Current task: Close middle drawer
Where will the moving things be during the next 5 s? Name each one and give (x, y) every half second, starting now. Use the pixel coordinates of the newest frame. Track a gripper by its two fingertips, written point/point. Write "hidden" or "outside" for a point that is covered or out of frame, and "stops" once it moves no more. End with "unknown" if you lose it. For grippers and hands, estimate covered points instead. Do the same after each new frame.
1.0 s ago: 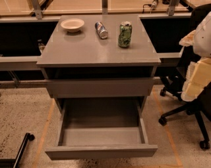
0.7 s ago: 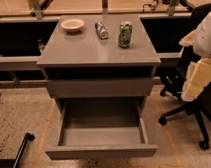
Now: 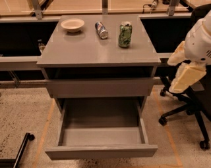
robot gripper: (169, 63)/(172, 91) (163, 73)/(166, 92) (158, 83)/(160, 93) (151, 94)/(152, 98) (140, 107)/(142, 111) (139, 112)/(141, 116) (135, 116)/(137, 120) (132, 126)/(133, 129) (131, 138)/(133, 141) (129, 146)/(131, 150) (128, 147)/(130, 151)

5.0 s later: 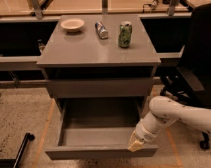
grey drawer: (102, 130) (102, 128) (102, 125) (101, 123) (101, 118) (101, 115) (101, 107) stops
robot gripper: (128, 147)/(130, 151) (128, 149)/(130, 153) (128, 152)/(130, 156) (127, 150)/(129, 153) (126, 145)/(128, 148) (123, 139)/(126, 142) (123, 137)/(125, 140) (122, 132)/(124, 135) (122, 122)/(124, 125) (123, 118)/(125, 121) (123, 117)/(123, 123)

